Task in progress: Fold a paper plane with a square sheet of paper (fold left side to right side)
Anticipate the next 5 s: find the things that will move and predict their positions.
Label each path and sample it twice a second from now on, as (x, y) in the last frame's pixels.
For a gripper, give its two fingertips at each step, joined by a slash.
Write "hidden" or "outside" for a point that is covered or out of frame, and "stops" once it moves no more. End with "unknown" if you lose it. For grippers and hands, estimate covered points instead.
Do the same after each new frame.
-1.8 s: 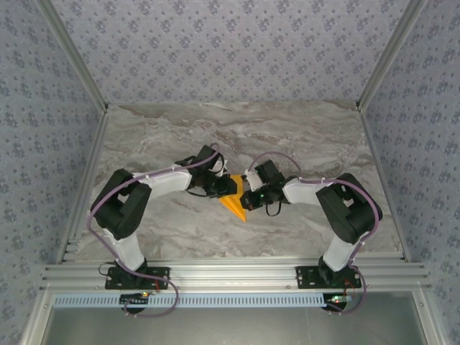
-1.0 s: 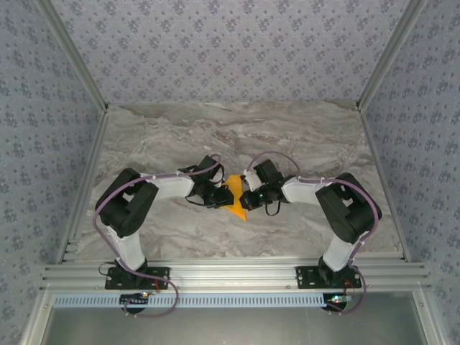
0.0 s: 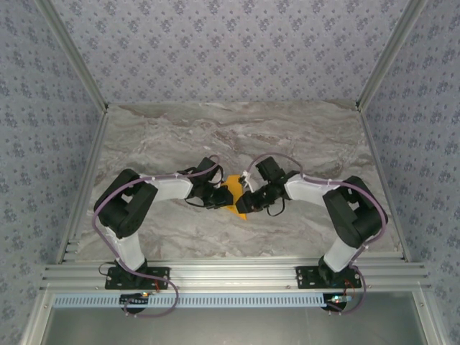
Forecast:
robot's left gripper: (230, 205)/(232, 205) (230, 205)/(232, 205) (229, 205)/(231, 205) (229, 205)/(231, 205) (229, 205)/(232, 204) (236, 206)/(237, 206) (238, 210)/(238, 210) (235, 211)/(235, 211) (221, 201)/(221, 201) (211, 191)/(213, 191) (232, 204)/(233, 204)
robot's right gripper: (235, 212)/(238, 211) (238, 220)/(241, 220) (240, 222)/(242, 221) (240, 215)/(240, 215) (243, 218)/(243, 218) stops

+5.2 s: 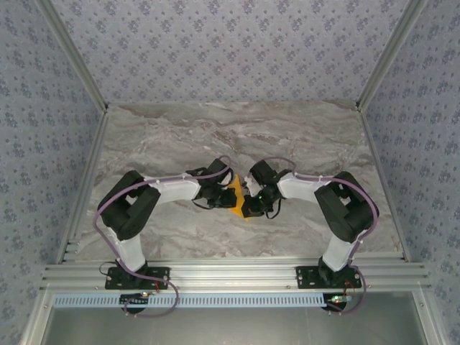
robot's left gripper: (232, 205)/(233, 205) (232, 205)/(233, 205) (232, 205)/(233, 205) (232, 205)/(233, 205) (227, 201)/(231, 200) (210, 201)/(220, 197) (219, 200)/(227, 196) (223, 195)/(230, 190) (223, 194)/(230, 189) (223, 193)/(228, 189) (224, 190)/(228, 187)
robot's right gripper: (245, 217)/(245, 217) (243, 213)/(243, 213) (239, 215)/(239, 215) (250, 220)/(250, 220) (254, 215)/(257, 215) (239, 200)/(247, 198) (239, 202)/(249, 197) (231, 214)/(241, 206) stops

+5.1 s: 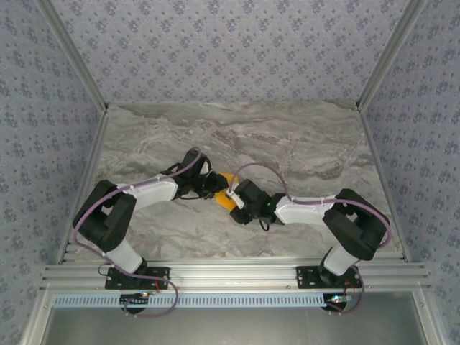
robot's left gripper: (224, 190)/(228, 187) (222, 189)/(228, 185) (211, 189)/(219, 183) (214, 197)/(221, 192) (219, 196)/(225, 192) (218, 195)/(227, 189) (213, 188)/(225, 180) (209, 196)/(221, 188) (220, 200)/(232, 192) (217, 199)/(229, 191) (230, 200)/(234, 198)
robot's right gripper: (234, 213)/(240, 207) (237, 211)/(238, 209) (238, 210)/(238, 210) (239, 209)/(239, 209) (238, 210)/(239, 209) (238, 212)/(242, 210) (241, 206)/(251, 201) (249, 199)/(261, 195) (244, 206)/(254, 203) (242, 205)/(249, 204) (242, 205)/(249, 203)

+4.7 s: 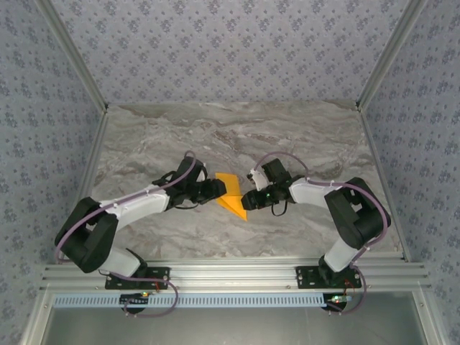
robot's left gripper: (217, 196)/(225, 192) (234, 198)/(238, 197) (231, 202)/(235, 201) stops
robot's right gripper: (242, 205)/(249, 203) (242, 205)/(249, 203) (245, 202)/(251, 202) (237, 216)/(239, 216) (241, 220)/(243, 220) (243, 218)/(244, 218) (234, 213)/(235, 213) (235, 213)/(235, 213) (242, 215)/(243, 215) stops

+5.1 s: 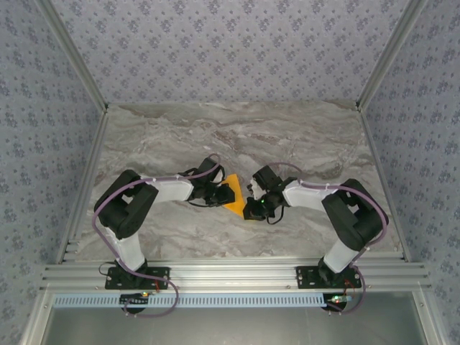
robot's left gripper: (230, 201)/(233, 201) (230, 200)/(234, 199) (243, 209)/(245, 209) (242, 214)/(243, 214) (236, 209)/(236, 209) (216, 200)/(221, 199) (214, 200)/(224, 195) (219, 198)/(227, 194) (224, 189)/(232, 184) (227, 184)/(235, 179) (225, 185)/(234, 180)
robot's right gripper: (245, 219)/(246, 219) (247, 217)/(248, 217) (247, 217)/(248, 217) (247, 217)/(248, 217) (247, 217)/(247, 217) (244, 210)/(249, 210) (238, 195)/(247, 193) (239, 207)/(249, 200) (234, 213)/(244, 202) (233, 209)/(241, 201) (237, 205)/(238, 204)

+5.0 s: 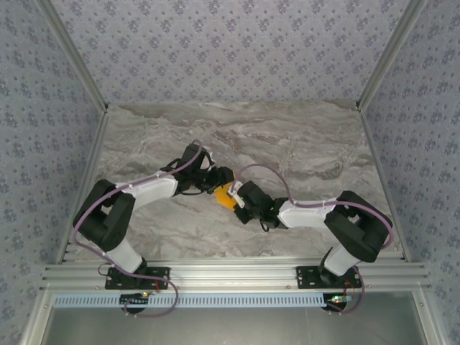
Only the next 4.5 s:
robot's left gripper: (225, 186)/(234, 180) (208, 188)/(219, 180) (212, 195)/(220, 190) (222, 194)/(230, 190) (226, 194)/(234, 190) stops
robot's right gripper: (237, 205)/(238, 205) (236, 205)/(237, 205) (236, 204)/(237, 204) (239, 204)/(239, 204) (240, 204)/(240, 204) (240, 203)/(242, 203) (237, 190)/(241, 190) (238, 194)/(240, 194) stops

